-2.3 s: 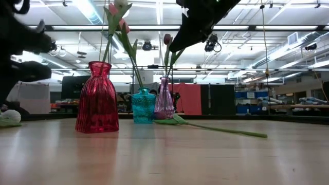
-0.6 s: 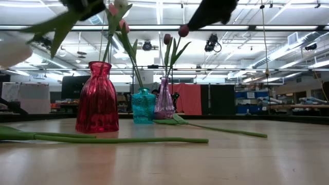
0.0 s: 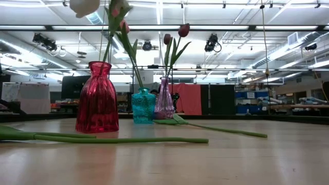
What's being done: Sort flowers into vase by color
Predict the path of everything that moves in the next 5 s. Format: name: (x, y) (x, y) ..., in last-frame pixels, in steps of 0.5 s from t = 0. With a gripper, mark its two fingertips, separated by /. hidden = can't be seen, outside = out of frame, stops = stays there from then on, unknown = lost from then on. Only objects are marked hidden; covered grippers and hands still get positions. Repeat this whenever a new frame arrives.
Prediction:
white tulip: (103, 6) (126, 5) (132, 3) (138, 2) (192, 3) (170, 4) (127, 5) (104, 6) (105, 18) (105, 39) (101, 41)
robot's left gripper: outside outside outside outside outside outside outside (84, 7)/outside (78, 20)/(65, 7) (40, 46)/(20, 29) outside
robot's right gripper: outside outside outside outside outside outside outside outside outside (118, 34)/(120, 37) (173, 60)/(174, 62)

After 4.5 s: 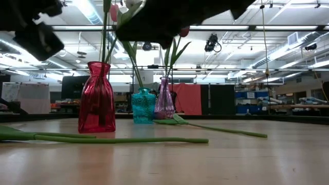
pink tulip: (72, 138) (72, 138) (72, 138) (72, 138) (87, 48) hidden hidden hidden hidden hidden hidden
white tulip: (36, 134) (36, 134) (36, 134) (36, 134) (44, 131) stops
robot's left gripper: (40, 46)/(20, 29) outside outside outside outside outside outside outside outside outside outside
robot's right gripper: (118, 34)/(120, 37) (173, 60)/(174, 62) (175, 63)/(175, 65) (175, 64)/(175, 65) (181, 47)/(182, 50) (183, 33)/(184, 36) outside outside outside outside outside

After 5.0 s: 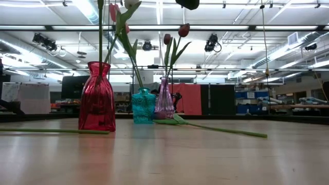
pink tulip: hidden (207, 2) (185, 4) (168, 10) (155, 23) (144, 36) (133, 47) (128, 51) stops
robot's left gripper: outside outside outside outside (105, 15)/(97, 3) (100, 40)/(92, 29) (86, 66)/(76, 53) (64, 96)/(52, 84) (71, 96)/(61, 85) (74, 97)/(66, 88) (72, 101)/(64, 93)
robot's right gripper: outside outside outside outside (153, 20)/(153, 21) (132, 23)/(132, 23) (129, 44)/(131, 44) (135, 60)/(139, 59) (166, 98)/(170, 100) (183, 124)/(187, 124) (184, 116)/(187, 116)

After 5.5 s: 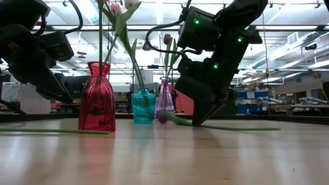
pink tulip: (127, 51) (127, 51) (127, 51) (122, 50) stops
purple tulip: (205, 124) (207, 124) (208, 125) (210, 95) (183, 42) (154, 14) (147, 32) (153, 39) (160, 47) (163, 52) (161, 58)
robot's left gripper: (71, 101)/(62, 93) (69, 102)/(60, 93) (69, 102)/(59, 93) (66, 105)/(57, 97) (77, 96)/(70, 87) (87, 88)/(81, 81) (87, 89)/(81, 82) (84, 90)/(77, 82) (83, 90)/(76, 82) (80, 90)/(71, 81) (75, 93)/(64, 83)
robot's right gripper: (196, 126)/(198, 125) (199, 127)/(202, 125) (200, 130)/(203, 129) (216, 101)/(217, 101) (179, 42)/(179, 42) (153, 21)/(153, 21) (145, 27)/(145, 27) (153, 39)/(153, 39) (159, 42)/(163, 41) (164, 42)/(168, 41) (158, 53)/(163, 52)

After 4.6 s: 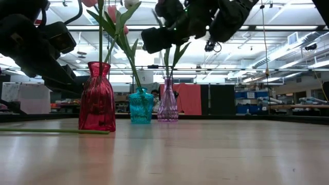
purple tulip: (163, 52) (160, 60) stops
robot's left gripper: (80, 90)/(70, 81) (74, 94)/(64, 83) (67, 95)/(55, 83) outside outside outside outside outside outside outside outside
robot's right gripper: (162, 42)/(167, 41) (160, 52)/(165, 51) (166, 45)/(172, 44) (185, 53)/(190, 55) (195, 57)/(200, 57) (194, 56)/(199, 56) (194, 56)/(200, 56) (186, 45)/(190, 45) (184, 19)/(188, 20) outside outside

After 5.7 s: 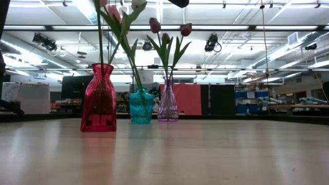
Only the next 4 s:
white tulip: hidden hidden (203, 4) (181, 6) (159, 9) (135, 10) (119, 11) (113, 16) (105, 21)
robot's left gripper: outside outside outside outside outside (76, 19)/(63, 7) (74, 45)/(62, 35) (70, 64)/(58, 55) (68, 71)/(55, 62)
robot's right gripper: outside outside outside outside outside outside outside outside (100, 10)/(100, 10)

